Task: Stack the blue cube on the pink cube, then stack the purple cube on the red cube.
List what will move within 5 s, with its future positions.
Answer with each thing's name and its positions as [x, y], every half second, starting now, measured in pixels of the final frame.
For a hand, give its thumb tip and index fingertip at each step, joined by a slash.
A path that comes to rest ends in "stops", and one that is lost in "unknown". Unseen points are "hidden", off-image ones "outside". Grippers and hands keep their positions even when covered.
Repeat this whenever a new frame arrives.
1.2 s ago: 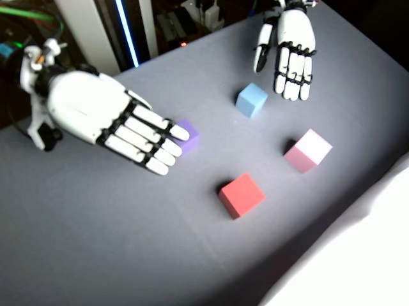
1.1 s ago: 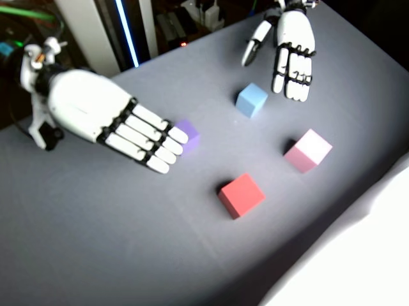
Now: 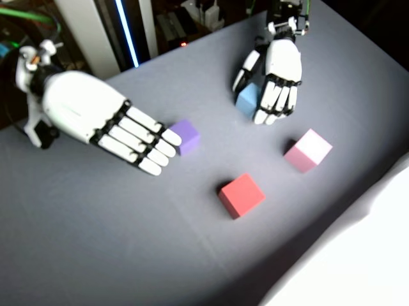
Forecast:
light blue cube: [251, 100] [256, 94] [291, 105] [327, 120] [324, 128] [321, 136] stops
purple cube: [183, 136] [183, 136] [183, 136] [183, 136] [183, 136] [183, 136] [183, 136] [183, 135] [183, 135] [193, 131] [222, 145]
left robot hand: [141, 128]/[179, 142] [141, 128]/[179, 142] [141, 128]/[179, 143] [141, 129]/[179, 144] [142, 130]/[179, 144] [142, 130]/[178, 145] [147, 131]/[182, 145] [157, 132]/[189, 145] [166, 132]/[196, 145] [178, 131]/[206, 143] [207, 143]/[237, 160]
right robot hand: [235, 90]/[258, 122] [245, 88]/[258, 113] [278, 98]/[296, 125] [309, 117]/[334, 142] [301, 120]/[337, 150] [293, 122]/[341, 157] [289, 109]/[341, 137] [287, 85]/[337, 100] [285, 61]/[333, 63] [283, 54]/[331, 55] [283, 54]/[330, 58]

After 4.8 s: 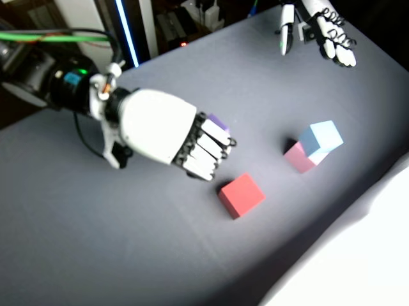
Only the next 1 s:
purple cube: [212, 132] [239, 164] [249, 184]
left robot hand: [196, 131]/[226, 146] [223, 161]/[254, 181] [233, 176]/[283, 201]
right robot hand: [284, 53]/[331, 56] [282, 57]/[328, 61] [280, 57]/[326, 63]

